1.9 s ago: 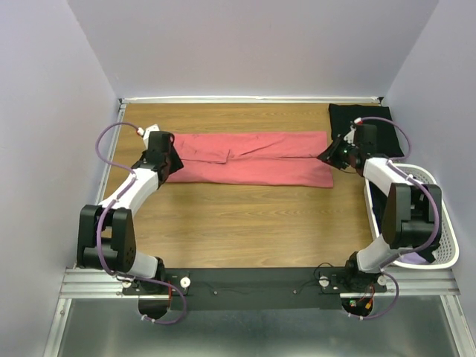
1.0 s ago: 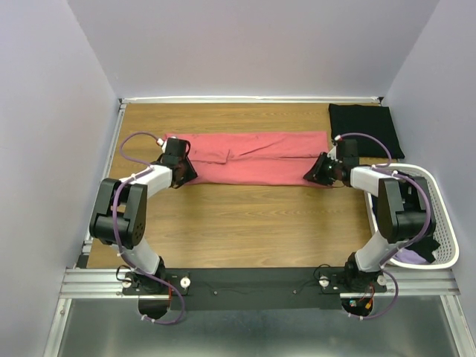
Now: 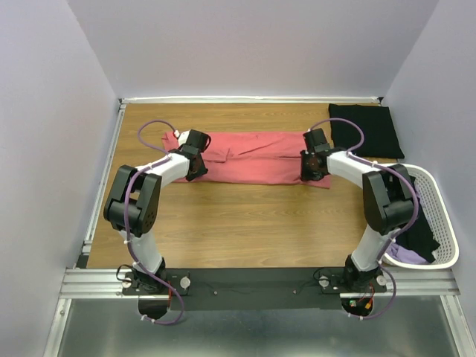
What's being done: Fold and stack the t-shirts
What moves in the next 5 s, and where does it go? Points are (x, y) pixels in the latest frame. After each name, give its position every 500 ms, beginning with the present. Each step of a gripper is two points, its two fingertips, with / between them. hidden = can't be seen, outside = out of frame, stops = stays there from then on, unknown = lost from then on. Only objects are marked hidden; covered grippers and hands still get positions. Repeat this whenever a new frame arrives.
pink t-shirt: (248, 158) (254, 181) (249, 184) (248, 184) (247, 181) (245, 176) stops
robot's left gripper: (193, 175)/(199, 173) (186, 157)/(192, 156) (185, 145)/(197, 144) (195, 148)/(204, 145) (202, 154)/(210, 152) (205, 139)/(213, 137) (197, 120)/(216, 115) (198, 180)/(219, 179) (210, 225)/(232, 225) (210, 229)/(231, 228) (210, 232)/(230, 231)
robot's right gripper: (302, 179)/(306, 179) (269, 229)/(273, 227) (246, 239)/(251, 236) (258, 238)/(262, 235) (250, 243)/(254, 240) (228, 237)/(232, 235) (229, 226)/(241, 219) (276, 217)/(290, 214) (286, 229)/(299, 227) (283, 226)/(295, 225) (288, 227)/(289, 227)

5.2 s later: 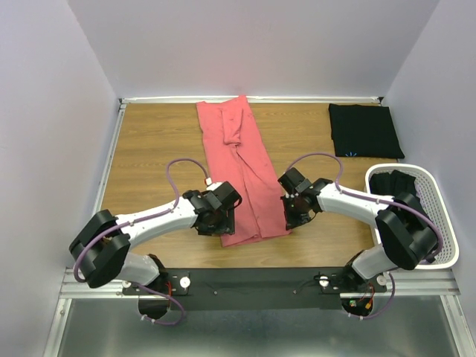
pink t-shirt: (245, 174) (245, 174) (244, 178) (243, 183) (239, 171) (236, 159) stops
robot's left gripper: (212, 233)/(230, 233) (217, 238)/(230, 239) (227, 241)/(227, 241) (223, 250)/(223, 250) (225, 227)/(225, 227) (208, 185)/(208, 185) (205, 173)/(205, 173) (206, 173)/(206, 173) (196, 171)/(213, 170) (217, 174)/(221, 174) (224, 192)/(226, 192)
robot's right gripper: (288, 227)/(288, 227) (286, 228)/(286, 228) (286, 229)/(286, 229) (287, 235)/(287, 235) (280, 200)/(280, 200) (269, 168)/(269, 168) (266, 161)/(266, 161) (267, 163)/(267, 163) (264, 164)/(271, 162) (246, 169)/(247, 169) (241, 179)/(241, 179)

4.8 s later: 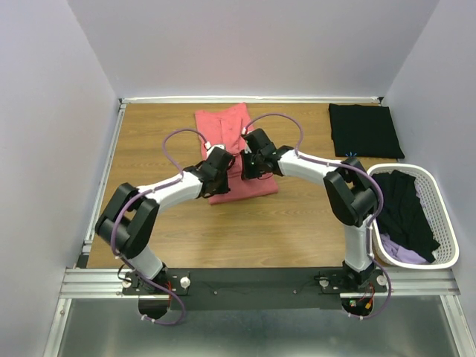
robot's left gripper: (223, 189)/(225, 189) (223, 193)/(226, 193) (220, 201)/(223, 201) (210, 183)/(215, 182) (201, 170)/(204, 169) (199, 170)/(203, 170) (188, 158)/(200, 154) (206, 171)/(210, 169) (206, 168)/(209, 166) (214, 160)/(222, 157) (216, 197)/(221, 196)
robot's right gripper: (242, 177)/(242, 177) (239, 174)/(239, 174) (244, 138)/(244, 138) (241, 160)/(241, 160) (240, 174)/(240, 174) (246, 153)/(246, 153) (252, 147)/(253, 147) (251, 157)/(251, 157) (257, 156)/(258, 156) (259, 161)/(260, 162) (262, 195)/(263, 196)

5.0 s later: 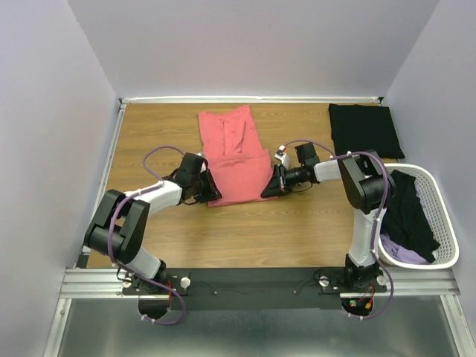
pink t-shirt: (236, 157) (236, 157) (236, 157) (236, 157) (237, 158) (242, 164) (245, 168) stops
robot's left gripper: (216, 197)/(221, 196) (203, 196)/(212, 192) (192, 188)/(204, 184) (197, 196)/(208, 192) (207, 205)/(212, 204) (208, 206)/(211, 205) (212, 195)/(215, 194) (213, 188)/(216, 187) (201, 184)/(211, 181) (187, 202)/(208, 197) (192, 207)/(213, 204)
robot's right gripper: (262, 195)/(263, 196) (257, 195)/(257, 196) (228, 200)/(229, 200) (230, 197)/(230, 197) (261, 191)/(262, 191) (268, 205)/(269, 205) (270, 188)/(270, 188) (270, 170)/(271, 170) (276, 169)/(278, 169) (276, 195)/(290, 196) (277, 213)/(290, 213)

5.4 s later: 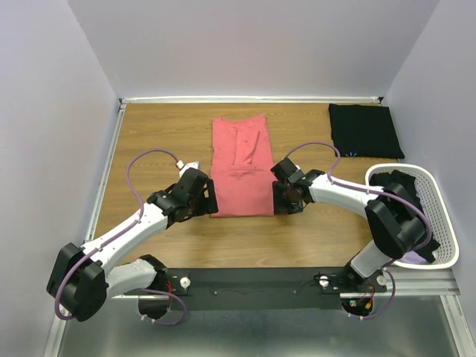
pink t-shirt: (245, 168) (245, 168) (245, 168) (245, 168) (245, 168) (245, 168) (245, 172) (247, 191) (247, 197) (245, 194) (245, 186)
robot's left gripper: (194, 210)/(216, 207) (197, 212)/(219, 210) (199, 213)/(221, 211) (206, 213)/(220, 212) (207, 215)/(222, 214) (218, 214)/(223, 214) (219, 212)/(219, 212) (218, 225)/(218, 225) (225, 241)/(225, 241) (212, 199)/(212, 199) (209, 174)/(209, 174)
robot's right gripper: (275, 212)/(287, 212) (275, 212)/(284, 212) (277, 212)/(277, 212) (277, 212)/(277, 212) (277, 212)/(277, 212) (277, 212)/(277, 212) (282, 210)/(282, 210) (287, 220)/(287, 220) (299, 229)/(299, 229) (283, 186)/(283, 186) (278, 167)/(278, 167)

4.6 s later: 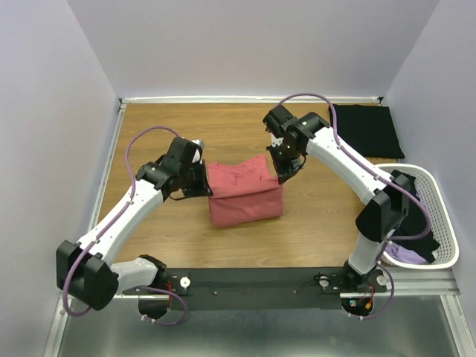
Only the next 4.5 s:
pink t-shirt: (244, 193) (245, 184) (246, 179) (244, 178) (240, 178) (240, 178) (239, 176) (237, 175) stops
robot's left gripper: (211, 193)/(211, 193) (210, 173)/(210, 173) (215, 166)/(215, 166) (210, 168)/(210, 168) (197, 176)/(213, 171) (209, 165)/(218, 163) (210, 162)/(215, 160) (202, 145)/(214, 142) (205, 157)/(211, 154) (199, 144)/(210, 138)
robot's right gripper: (282, 182)/(282, 182) (278, 168)/(278, 168) (279, 165)/(279, 165) (274, 158)/(274, 158) (266, 155)/(275, 154) (254, 161)/(258, 160) (249, 163)/(252, 163) (248, 147)/(250, 147) (250, 152)/(252, 153) (254, 147)/(256, 148)

